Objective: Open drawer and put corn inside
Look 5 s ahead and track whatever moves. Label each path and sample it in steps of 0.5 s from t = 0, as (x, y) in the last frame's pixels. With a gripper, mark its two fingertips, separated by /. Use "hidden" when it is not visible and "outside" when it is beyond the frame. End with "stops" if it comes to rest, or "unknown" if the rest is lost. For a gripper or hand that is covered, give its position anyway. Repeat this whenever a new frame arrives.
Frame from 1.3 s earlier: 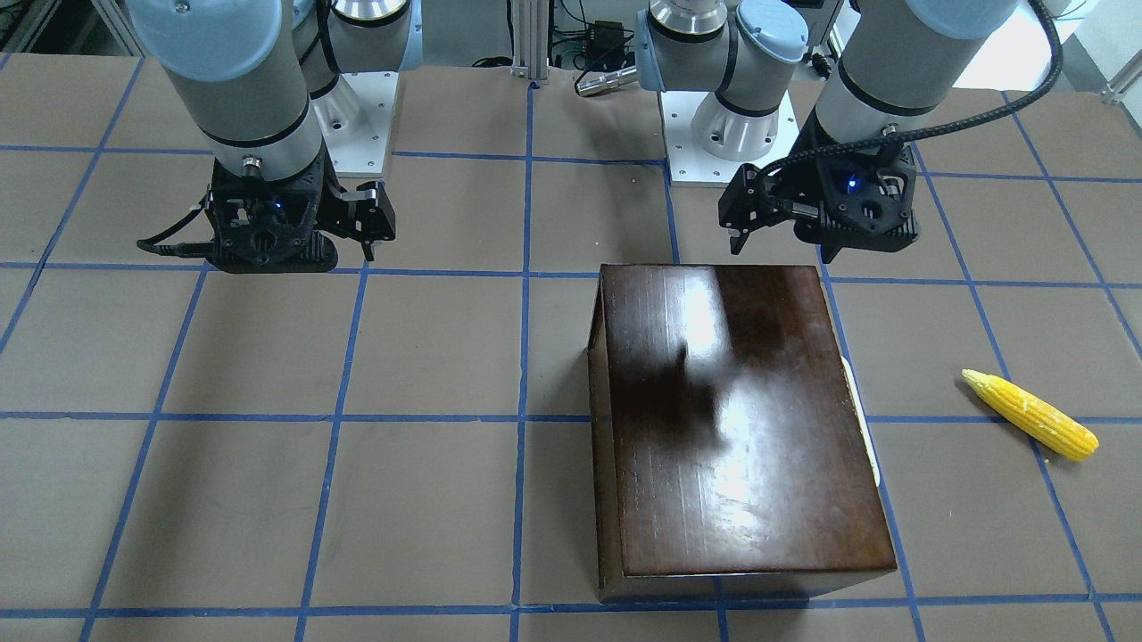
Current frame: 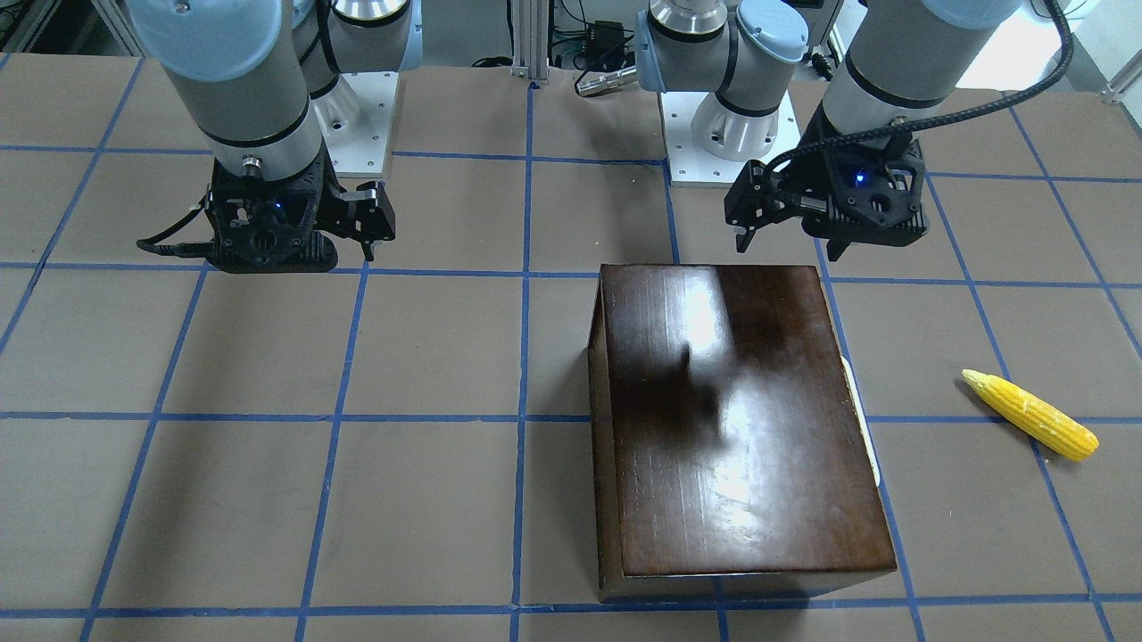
robot's left gripper: (824, 256)/(741, 247) (823, 257)/(741, 248) (838, 261)/(755, 254) (912, 278)/(832, 279) (968, 308)/(889, 303) (991, 361)/(921, 350) (957, 414)/(896, 399) (925, 438)/(871, 422) (902, 444)/(852, 429) (891, 446)/(843, 433) (889, 449)/(842, 435)

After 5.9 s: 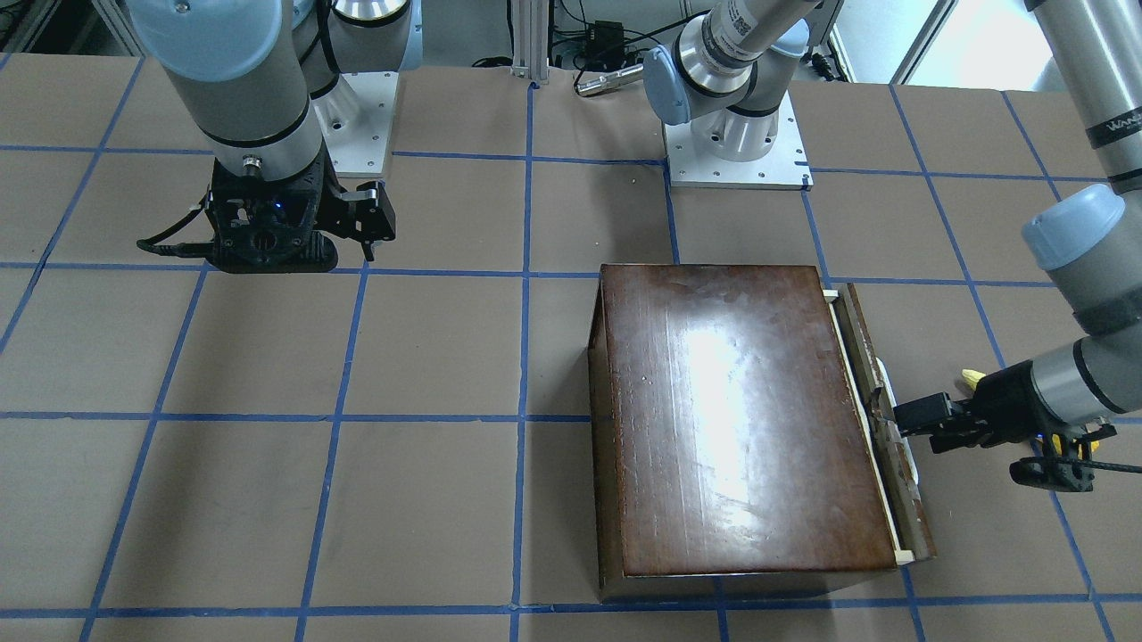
wooden drawer with dark front: (789, 430) (810, 430) (828, 430) (839, 430) (850, 430) stops
robot's left gripper: (926, 446)/(878, 437) (943, 446)/(896, 438) (965, 443)/(919, 438) (976, 441)/(931, 437) (981, 439)/(936, 436) (990, 438)/(945, 435) (1024, 425)/(977, 427) (1102, 398)/(1061, 415) (1095, 394)/(1061, 425) (1063, 401)/(1034, 437) (1059, 411)/(1032, 446)

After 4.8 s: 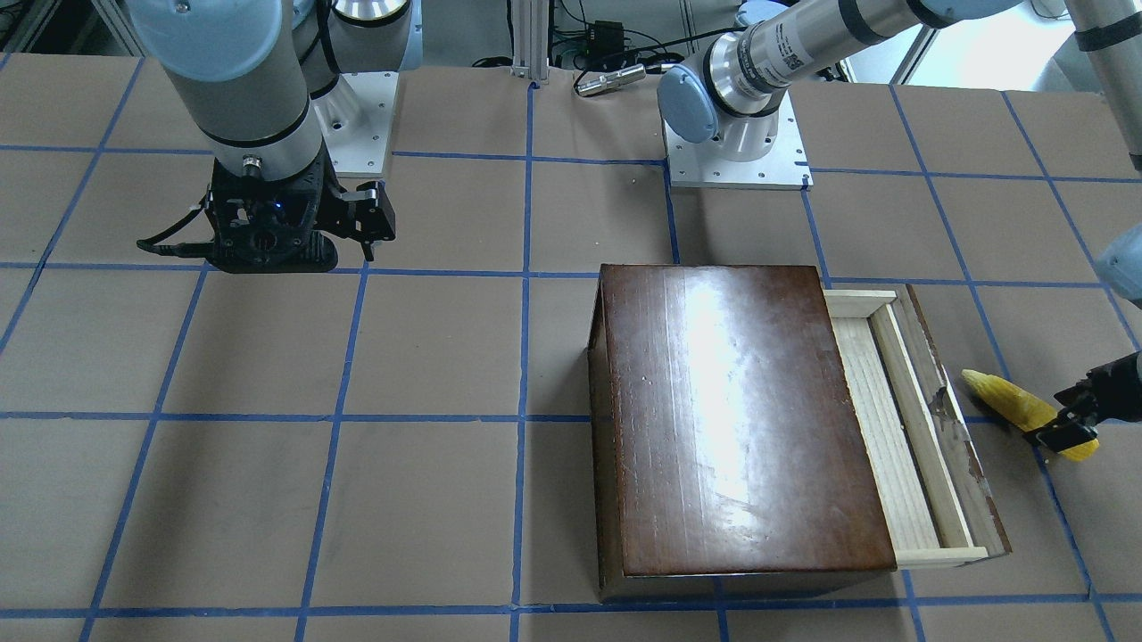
yellow corn cob: (1030, 414) (1037, 414) (1051, 411) (1070, 405) (1047, 405) (1025, 405) (988, 410) (944, 417) (899, 425) (888, 434) (887, 437)
robot's left gripper: (1056, 404)/(1028, 440) (1050, 424)/(1035, 444) (1071, 426)/(1058, 443) (1108, 416)/(1093, 428) (1132, 401)/(1114, 408) (1059, 428)/(1036, 429) (973, 446)/(949, 444) (916, 455)/(894, 453) (899, 457)/(879, 454) (925, 450)/(867, 443) (958, 429)/(879, 420)

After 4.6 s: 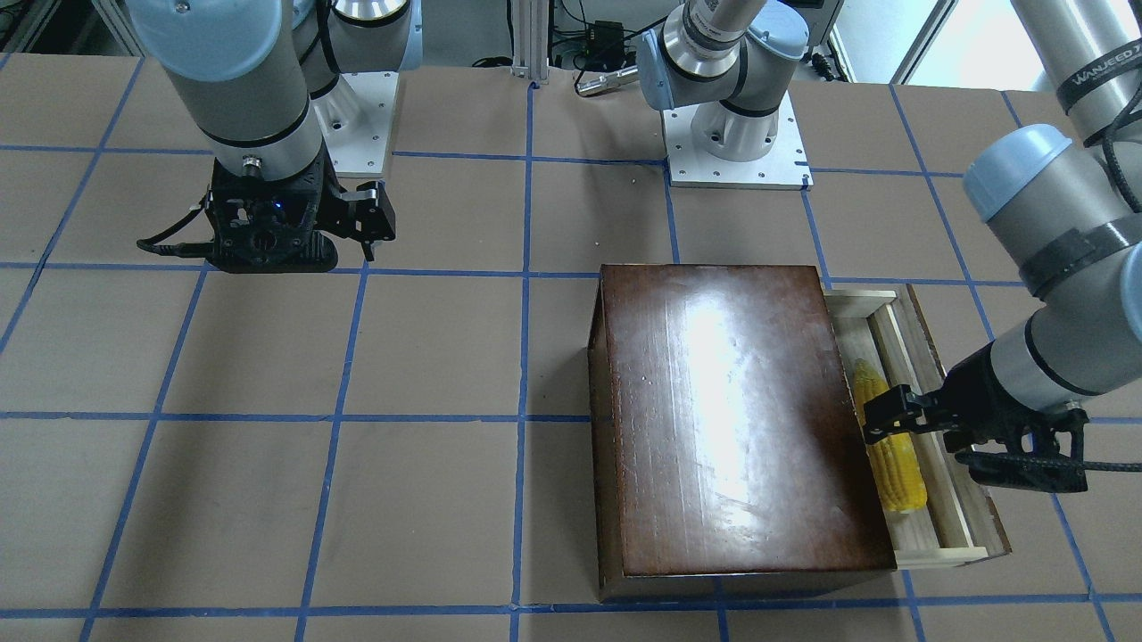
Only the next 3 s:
robot's left gripper: (936, 445)/(867, 437) (967, 418)/(884, 408) (937, 367)/(851, 362) (867, 327)/(780, 328) (827, 287)/(742, 286) (812, 273)/(729, 268) (808, 268)/(727, 263)

